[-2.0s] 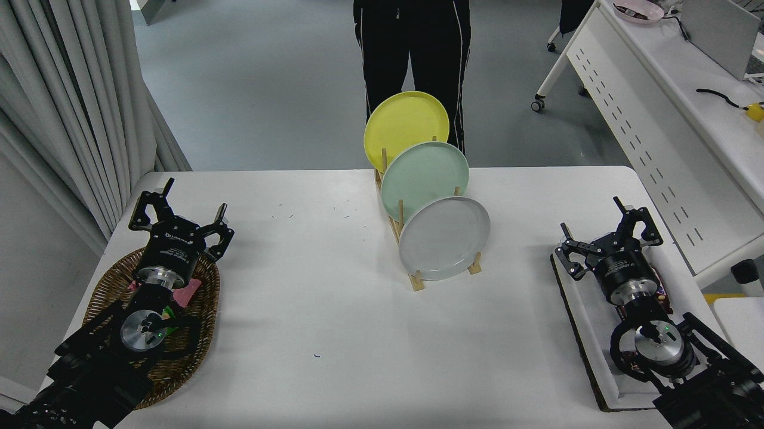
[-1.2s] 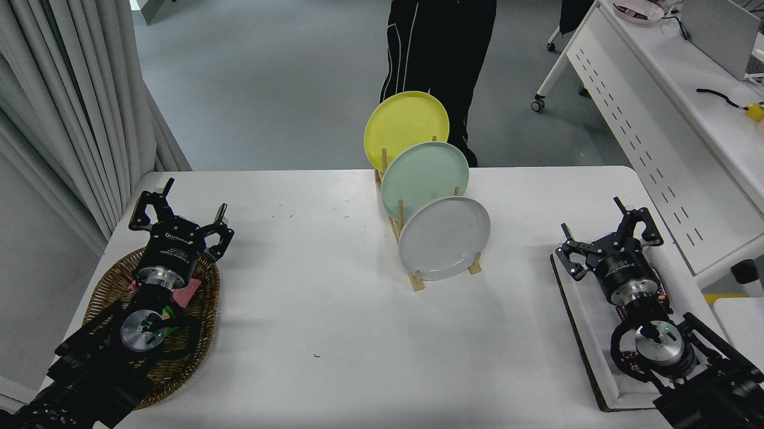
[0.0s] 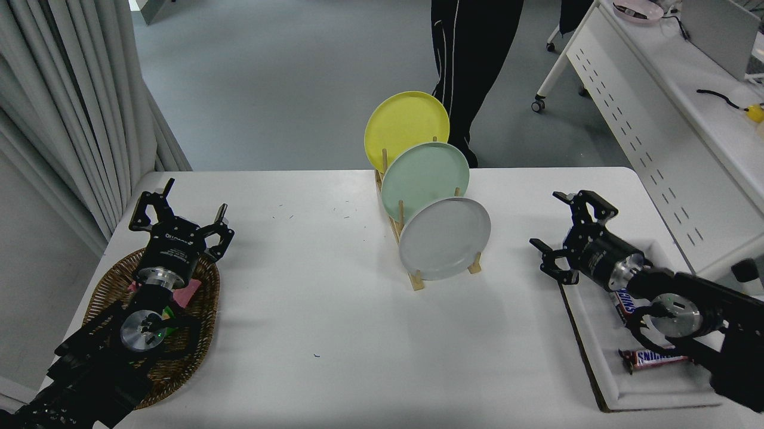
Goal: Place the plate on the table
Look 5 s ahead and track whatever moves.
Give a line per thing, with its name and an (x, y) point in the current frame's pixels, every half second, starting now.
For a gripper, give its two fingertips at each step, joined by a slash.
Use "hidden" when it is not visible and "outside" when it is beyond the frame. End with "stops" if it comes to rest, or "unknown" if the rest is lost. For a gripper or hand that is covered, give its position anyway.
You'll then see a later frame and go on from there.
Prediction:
robot's right gripper: (560, 190)/(539, 234) (548, 172)/(536, 223) (506, 165)/(501, 217) (465, 169)/(464, 219) (447, 167)/(447, 214) (444, 169)/(445, 207) (449, 176)/(449, 200) (450, 178)/(450, 194) (452, 180)/(452, 191) (454, 183)/(454, 190) (458, 186)/(458, 187)

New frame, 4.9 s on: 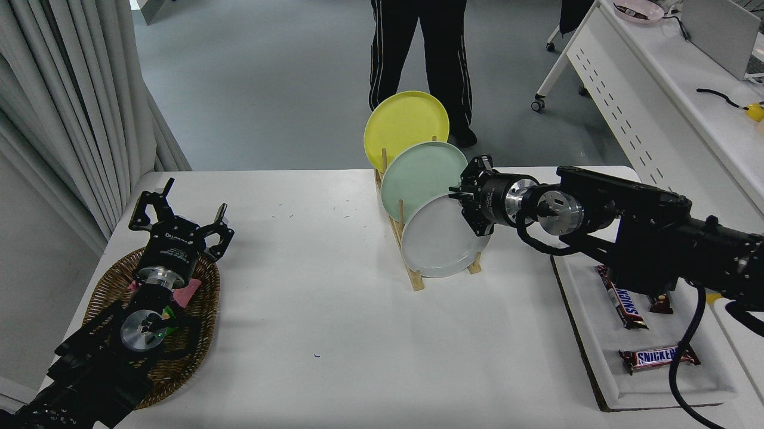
gray plate: (446, 236) (448, 236) (446, 225) (432, 202) (428, 212) (431, 249) (415, 291) (404, 313) (389, 351) (389, 364) (396, 363)
robot's right gripper: (457, 185)/(457, 188) (458, 187)/(458, 187) (458, 181)/(458, 181) (452, 146)/(452, 146) (453, 137)/(453, 137) (466, 196)/(466, 196) (454, 246)/(454, 246) (444, 283)/(444, 283) (429, 316)/(429, 316) (428, 330)/(428, 330) (436, 327)/(436, 327)

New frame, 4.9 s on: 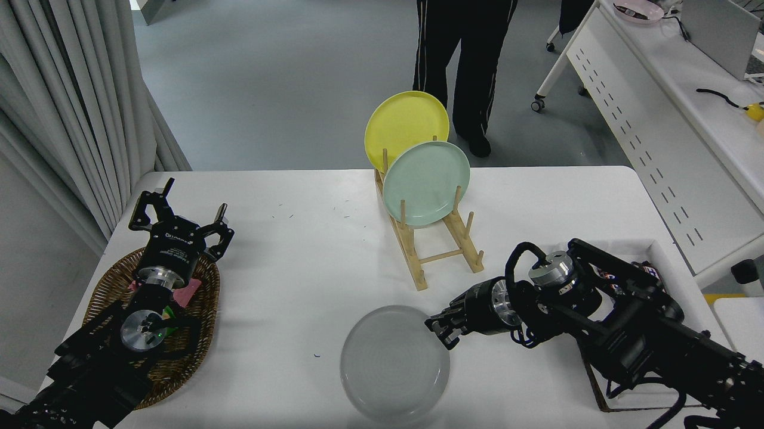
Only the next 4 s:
robot's right gripper: (435, 328)/(435, 328) (442, 326)/(442, 326) (446, 318)/(440, 325) (461, 303)/(434, 336) (410, 259)/(382, 295) (384, 199)/(355, 242) (499, 102)/(454, 138) (571, 155)/(524, 182) (597, 185)/(549, 208)

